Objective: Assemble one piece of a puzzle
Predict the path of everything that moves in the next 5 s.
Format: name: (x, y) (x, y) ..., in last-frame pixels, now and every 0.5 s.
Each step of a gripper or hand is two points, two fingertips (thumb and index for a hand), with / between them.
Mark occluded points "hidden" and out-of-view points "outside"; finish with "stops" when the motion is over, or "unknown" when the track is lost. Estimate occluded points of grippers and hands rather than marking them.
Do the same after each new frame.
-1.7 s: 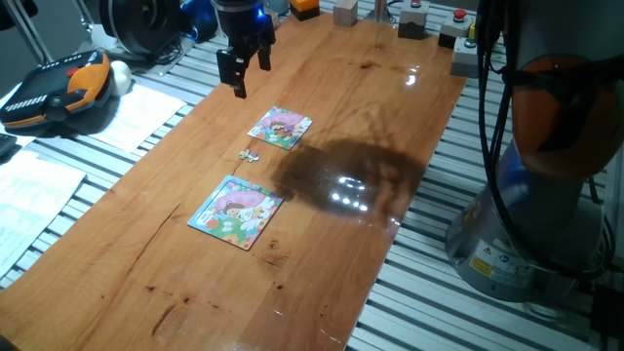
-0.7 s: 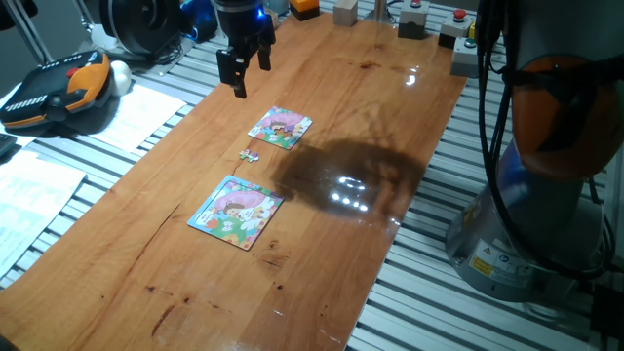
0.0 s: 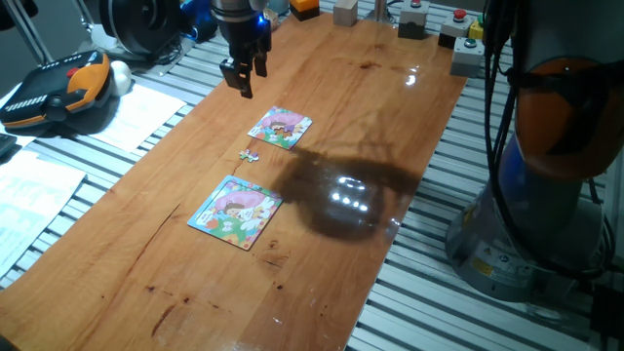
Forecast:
robot gripper: (248, 97)/(262, 76) (250, 93)/(258, 81) (252, 89)/(254, 86) (251, 89)/(254, 86) (250, 89)/(253, 86) (245, 91)/(248, 88) (238, 97)/(241, 94) (236, 110)/(239, 107) (236, 119)/(239, 117) (238, 127)/(241, 124) (242, 137)/(245, 134)

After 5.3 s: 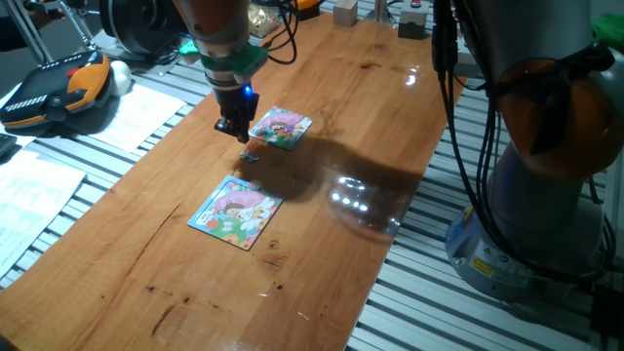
robot gripper: (243, 142)/(246, 139) (242, 146)/(248, 140) (241, 149)/(251, 140) (241, 152)/(252, 141) (240, 155)/(253, 142) (240, 159)/(254, 143) (240, 160)/(254, 145) (242, 161)/(256, 147) stops

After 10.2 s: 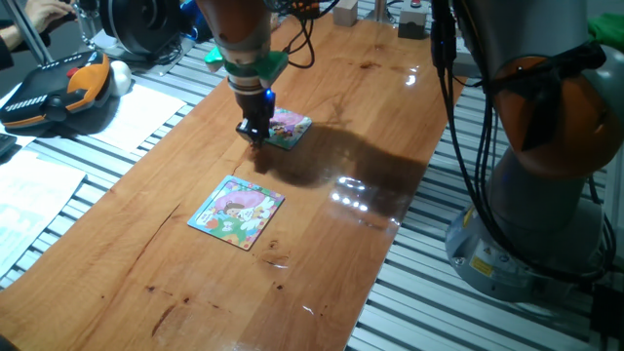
small jigsaw piece: (258, 141) (265, 136) (271, 132) (277, 131) (281, 131) stops
robot gripper: (256, 145)/(262, 138) (263, 140)/(269, 134) (270, 136)/(275, 130) (276, 135)/(281, 129) (280, 135)/(285, 129) stops
human hand: (67, 15)/(75, 10) (71, 12)/(79, 7) (75, 10)/(83, 6) (79, 10)/(87, 6) (81, 11)/(88, 7) stops

